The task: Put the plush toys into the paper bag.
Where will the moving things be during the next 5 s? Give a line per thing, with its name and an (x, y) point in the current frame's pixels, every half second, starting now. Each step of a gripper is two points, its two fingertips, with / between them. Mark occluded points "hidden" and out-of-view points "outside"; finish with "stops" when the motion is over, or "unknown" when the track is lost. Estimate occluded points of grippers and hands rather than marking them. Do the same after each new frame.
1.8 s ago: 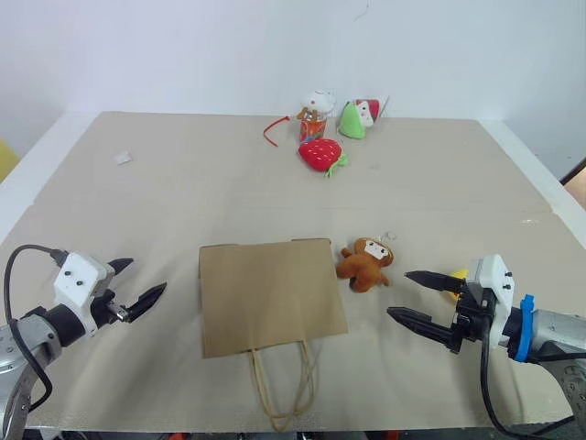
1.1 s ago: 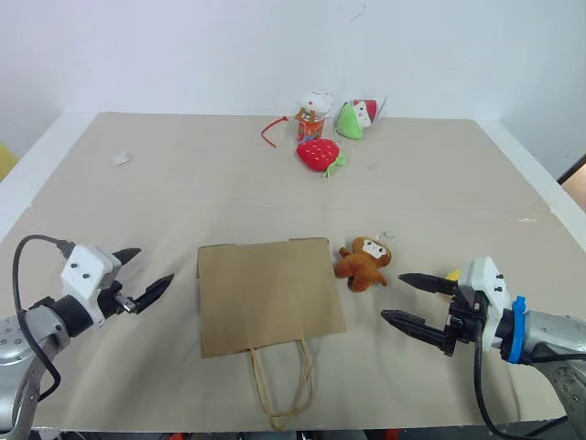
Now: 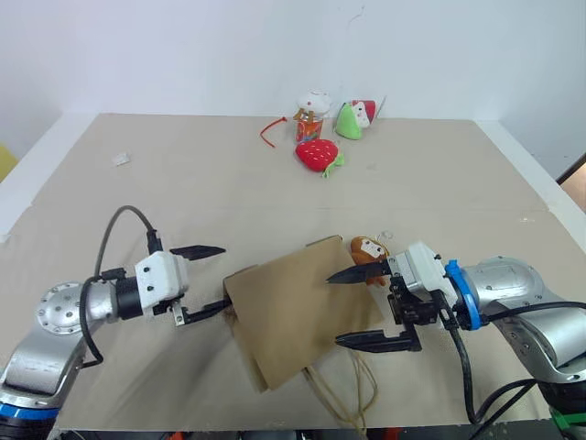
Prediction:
brown paper bag: (300, 312) (280, 276) (260, 240) (258, 234) (262, 234) (263, 234) (263, 234) (262, 233) (260, 231) (258, 229) (257, 223)
left gripper: (226, 250)/(233, 302) (214, 236)/(218, 266) (203, 221)/(204, 231) (200, 208)/(206, 230) (202, 208)/(212, 250) (249, 227)/(257, 275) (299, 244)/(301, 291) (321, 250)/(320, 294) (321, 247)/(320, 274) (321, 243)/(320, 254) (312, 213)/(311, 218)
right gripper: (325, 280)/(334, 340) (324, 263)/(328, 319) (323, 245)/(322, 298) (325, 244)/(322, 296) (327, 247)/(323, 299) (327, 246)/(324, 298) (329, 244)/(324, 295) (334, 243)/(328, 292) (347, 242)/(341, 289) (360, 241)/(354, 286) (346, 238)/(339, 274)

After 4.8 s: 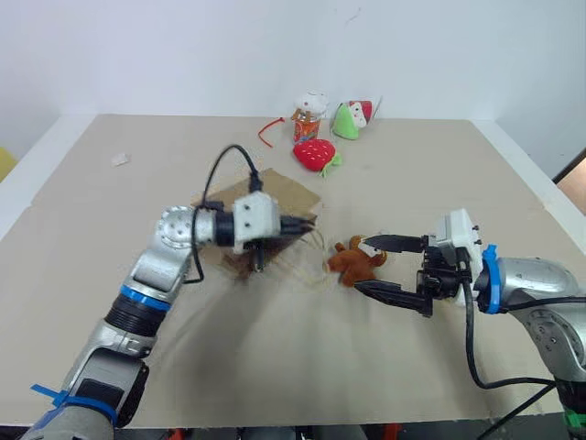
brown paper bag: (258, 224) (256, 223) (254, 223) (252, 232) (248, 226) (246, 219) (247, 221) stops
brown monkey plush: (358, 261) (358, 261) (358, 261) (358, 261) (358, 261) (358, 261) (358, 261) (358, 261) (358, 261) (355, 261) (369, 211)
left gripper: (314, 222)/(313, 227) (309, 199)/(309, 203) (303, 175)/(305, 179) (301, 173)/(303, 176) (300, 149)/(303, 154) (301, 130)/(306, 135) (297, 144)/(301, 149) (288, 170)/(292, 175) (294, 181)/(296, 187) (296, 196)/(298, 202) (296, 180)/(299, 185)
right gripper: (362, 241)/(353, 284) (322, 234)/(317, 260) (282, 227)/(280, 235) (266, 239)/(263, 248) (262, 240)/(258, 254) (261, 238)/(256, 255) (275, 231)/(266, 252) (299, 220)/(283, 247) (357, 199)/(334, 225) (365, 238)/(343, 262) (369, 198)/(366, 206)

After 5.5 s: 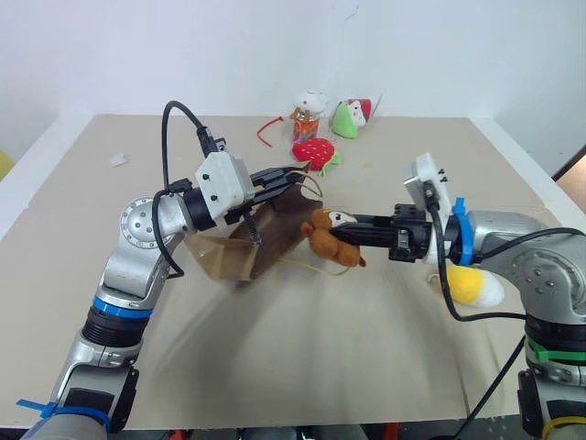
brown paper bag: (249, 229) (254, 228) (250, 223) (244, 224) (240, 220) (238, 221) (240, 226) (247, 230) (253, 238) stops
brown monkey plush: (332, 236) (288, 232) (267, 236) (267, 225) (264, 227) (255, 230) (260, 225) (265, 237) (271, 255) (267, 250) (271, 247)
yellow and white chick plush: (470, 285) hidden (472, 286) (472, 286) (472, 286) (472, 286) (472, 286) (473, 286) (472, 284) (439, 267) (320, 233)
left gripper: (302, 169)/(305, 174) (307, 166)/(309, 171) (310, 163)/(312, 169) (295, 164)/(297, 169) (287, 155)/(289, 161) (286, 146)/(288, 152) (288, 149)/(290, 155) (298, 169)/(299, 176) (303, 183)/(304, 189) (300, 178)/(301, 184) (301, 167)/(302, 173)
right gripper: (333, 219)/(329, 231) (289, 219)/(285, 227) (267, 225)/(264, 232) (267, 211)/(263, 217) (265, 203)/(254, 223) (269, 197)/(251, 229) (327, 196)/(304, 229) (432, 217)/(404, 244) (467, 267)/(444, 287) (432, 253)/(425, 261) (316, 218)/(309, 229)

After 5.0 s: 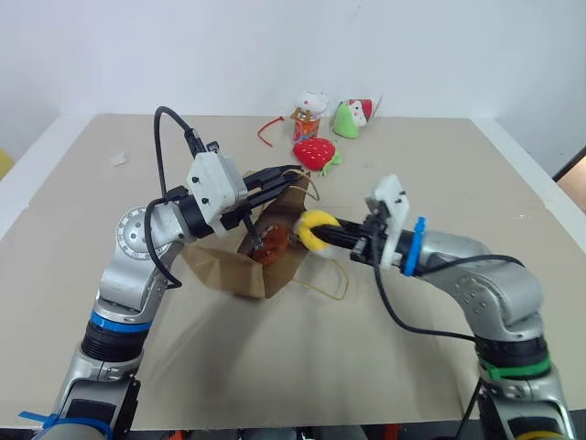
brown paper bag: (249, 237) (252, 236) (252, 236) (255, 237) (256, 237) (253, 238) (268, 235) (305, 226) (313, 234) (320, 237) (324, 237)
brown monkey plush: (271, 247) (270, 246) (267, 244) (266, 244) (266, 244) (266, 244) (280, 244) (314, 244) (328, 244) (333, 246) (335, 248)
yellow and white chick plush: (320, 233) (303, 226) (289, 224) (290, 236) (290, 236) (287, 238) (298, 233) (330, 217) (313, 242) (317, 250) (319, 252)
left gripper: (301, 167)/(302, 173) (302, 165)/(303, 172) (302, 164)/(302, 171) (302, 163)/(302, 170) (302, 162)/(302, 170) (303, 162)/(303, 169) (299, 157)/(300, 163) (287, 148)/(289, 152) (299, 156)/(300, 159) (297, 161)/(303, 173) (284, 155)/(303, 196)
right gripper: (316, 218)/(309, 229) (303, 210)/(290, 228) (297, 208)/(276, 236) (308, 212)/(287, 241) (340, 224)/(320, 251) (339, 254)/(326, 272) (343, 243)/(340, 248) (381, 192)/(378, 199) (364, 192)/(363, 197) (387, 151)/(363, 191) (456, 129)/(430, 162)

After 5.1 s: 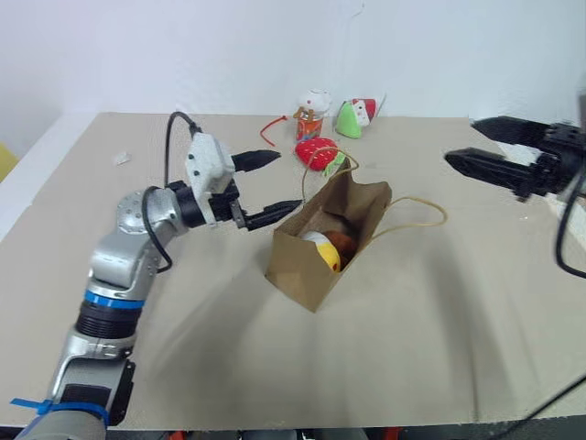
yellow and white chick plush: (320, 252) (319, 251) (317, 245) (319, 247) (321, 251) (319, 249) (316, 245) (313, 242) (311, 242) hidden hidden
left gripper: (281, 154)/(303, 201) (271, 182)/(292, 228) (266, 184)/(290, 230) (270, 188)/(292, 234) (275, 192)/(295, 239) (274, 201)/(295, 247) (274, 211)/(294, 256) (273, 221)/(293, 265) (280, 220)/(301, 262) (290, 224)/(309, 258) (302, 236)/(311, 253)
right gripper: (470, 125)/(444, 157) (399, 262)/(397, 272) (388, 255)/(387, 261) (414, 230)/(411, 243) (446, 208)/(440, 228) (420, 213)/(416, 227) (367, 233)/(364, 243) (313, 254)/(312, 259) (302, 251)/(301, 257) (301, 248)/(300, 254) (306, 244)/(305, 249)

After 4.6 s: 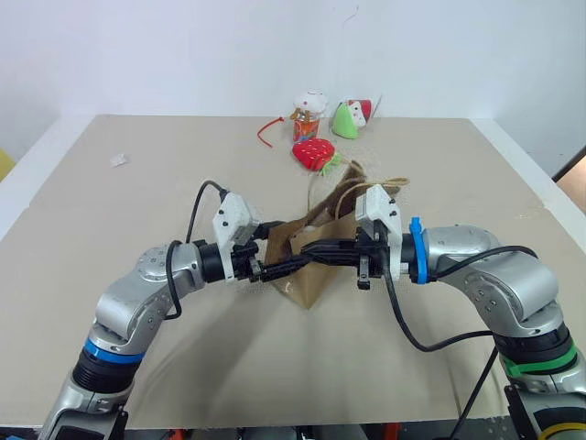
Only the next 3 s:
brown paper bag: (328, 236) (335, 238) (332, 237) (331, 242) (326, 256) (316, 269) (309, 264)
yellow and white chick plush: hidden hidden hidden hidden (304, 257) (295, 262) (284, 264)
left gripper: (292, 225)/(310, 258) (305, 239)/(311, 252) (298, 233)/(301, 240) (289, 230)/(292, 234) (272, 236)/(275, 241) (255, 244)/(259, 250) (259, 221)/(255, 263)
right gripper: (301, 247)/(300, 253) (308, 243)/(307, 248) (321, 242)/(319, 255) (372, 234)/(369, 250) (423, 195)/(419, 224) (428, 170)/(426, 212) (409, 178)/(407, 220)

